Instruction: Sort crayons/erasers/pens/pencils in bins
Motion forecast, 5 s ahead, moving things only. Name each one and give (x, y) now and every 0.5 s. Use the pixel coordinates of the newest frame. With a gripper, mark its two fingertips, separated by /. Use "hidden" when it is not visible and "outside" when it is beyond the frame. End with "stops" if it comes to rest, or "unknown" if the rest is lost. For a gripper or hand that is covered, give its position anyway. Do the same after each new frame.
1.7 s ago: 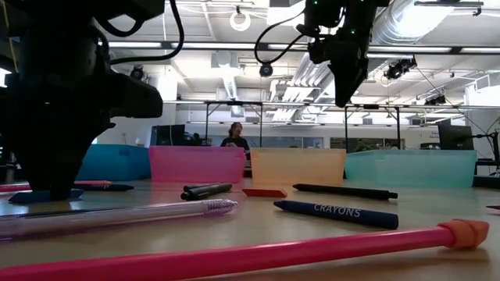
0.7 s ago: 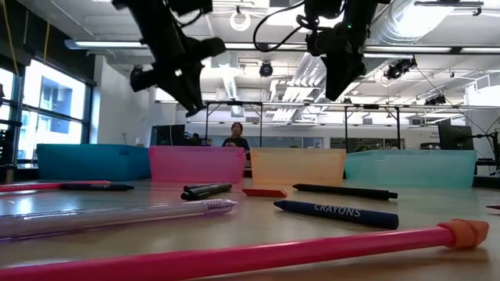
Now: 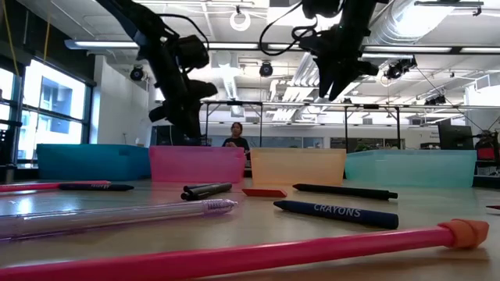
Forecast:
black pen: (345, 191) (345, 191) (345, 191) (345, 191) (345, 191) (345, 191) (346, 190) (347, 184) (349, 179) (345, 148) (345, 102)
robot's left gripper: (195, 139)/(198, 138) (195, 158)/(198, 157) (194, 159)/(199, 158) (201, 142)/(207, 141) (201, 120)/(206, 119) (203, 111)/(208, 110) (204, 111)/(208, 110) (202, 112)/(207, 111) (201, 112)/(206, 111) (201, 112)/(206, 111) (207, 111)/(211, 109)
robot's right gripper: (322, 97)/(330, 100) (315, 100)/(323, 103) (315, 111)/(324, 115) (332, 104)/(341, 109) (335, 111)/(352, 118) (351, 159)/(368, 161) (359, 189)/(376, 187) (369, 198)/(378, 197) (382, 188)/(384, 188) (362, 149)/(364, 149) (357, 103)/(359, 103)

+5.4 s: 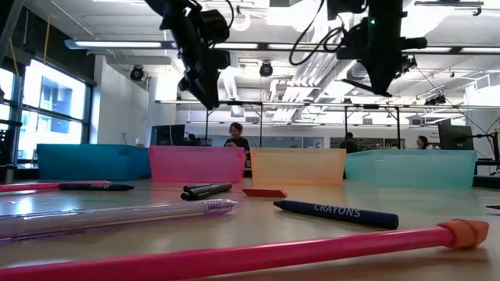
black pen: (366, 88) (385, 111) hidden hidden hidden hidden hidden hidden hidden hidden hidden
dark grey crayon: (202, 187) (202, 187) (202, 187) (202, 187) (202, 187) (202, 187) (202, 187) (202, 187) (199, 187) (196, 185) (192, 143)
robot's left gripper: (212, 109)/(216, 107) (212, 108)/(218, 104) (199, 108)/(206, 103) (203, 101)/(211, 95) (197, 124)/(209, 118) (191, 143)/(206, 137) (186, 168)/(203, 164) (188, 189)/(206, 187) (189, 189)/(198, 188) (191, 190)/(193, 190) (198, 139)/(199, 138)
robot's right gripper: (379, 94)/(381, 93) (391, 109)/(392, 108) (394, 141)/(395, 141) (404, 170)/(405, 170) (406, 177)/(407, 177) (398, 177)/(403, 176) (397, 173)/(402, 172) (392, 156)/(397, 156) (388, 141)/(394, 141) (387, 132)/(392, 133) (387, 132)/(392, 132)

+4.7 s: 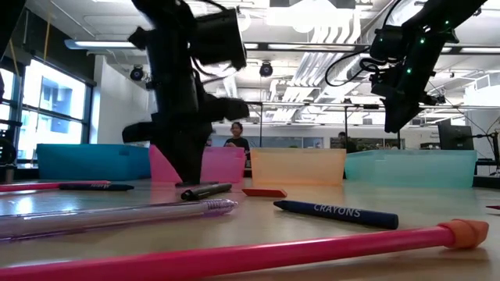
dark grey crayon: (196, 184) (189, 116) (152, 111) (128, 126) hidden hidden hidden hidden hidden hidden hidden
robot's left gripper: (192, 181)/(192, 181) (190, 116)/(191, 116) (147, 101)/(148, 101) (122, 127)/(122, 127) (113, 149)/(114, 149) (109, 162)/(110, 162) (104, 169)/(109, 170) (116, 158)/(122, 158) (140, 127)/(144, 127) (145, 115)/(149, 112) (142, 112)/(147, 108)
robot's right gripper: (387, 132)/(392, 133) (387, 132)/(392, 132) (386, 132)/(392, 133) (383, 131)/(390, 132) (339, 103)/(344, 109) (313, 69)/(317, 76) (311, 43)/(316, 50) (300, 58)/(304, 62) (290, 74)/(294, 77) (292, 76)/(294, 80) (283, 114)/(285, 120)

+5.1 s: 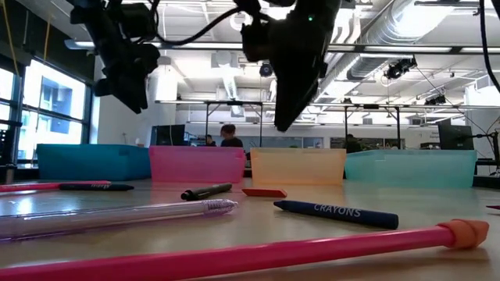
red eraser: (265, 193) (265, 193) (265, 193) (264, 193) (263, 194) (249, 181) (225, 148) (206, 114) (209, 119) hidden hidden
robot's right gripper: (281, 125)/(283, 129) (271, 161)/(272, 160) (272, 186)/(273, 183) (277, 202)/(278, 199) (279, 203)/(280, 202) (265, 188)/(266, 187) (227, 138)/(229, 140) (212, 114)/(215, 115) (209, 118)/(213, 119) (205, 150)/(209, 151) (209, 158)/(214, 159)

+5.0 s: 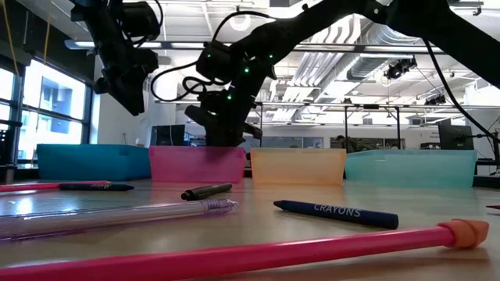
robot's left gripper: (137, 115)/(142, 112) (135, 115)/(139, 113) (136, 115)/(140, 113) (126, 116)/(131, 113) (104, 126)/(110, 122) (83, 120)/(92, 115) (59, 117)/(71, 113) (37, 150)/(53, 150) (23, 179)/(41, 181) (10, 195)/(28, 198) (23, 195)/(24, 195)
robot's right gripper: (209, 158)/(214, 159) (209, 151)/(220, 153) (221, 121)/(229, 123) (242, 113)/(248, 113) (271, 87)/(275, 87) (303, 81)/(305, 82) (314, 76)/(317, 78) (321, 81)/(323, 82) stops

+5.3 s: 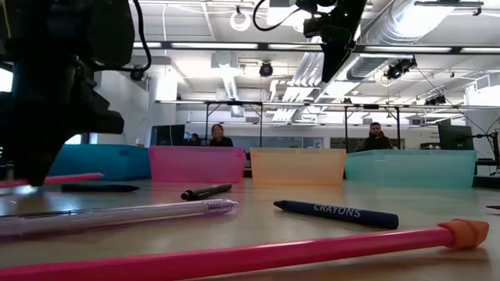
pink pencil with orange cap: (42, 180) (92, 138) (158, 104) (199, 80) (216, 58) (229, 41) (229, 42) (230, 45) (235, 51) (255, 83) (275, 116)
robot's left gripper: (31, 182)/(32, 182) (94, 136)/(94, 136) (166, 105)/(166, 105) (209, 79)/(209, 79) (227, 53)/(227, 53) (231, 44)/(231, 44) (230, 45)/(230, 45) (230, 45)/(230, 45) (228, 50)/(231, 46) (216, 69)/(223, 64) (211, 79)/(217, 74)
robot's right gripper: (324, 82)/(326, 83) (321, 79)/(323, 81) (291, 56)/(292, 63) (275, 42)/(279, 51) (253, 7)/(257, 23) (234, 11)/(239, 27) (230, 21)/(232, 27) (231, 25)/(231, 26) (236, 34)/(236, 34) (260, 68)/(260, 68) (276, 109)/(276, 109)

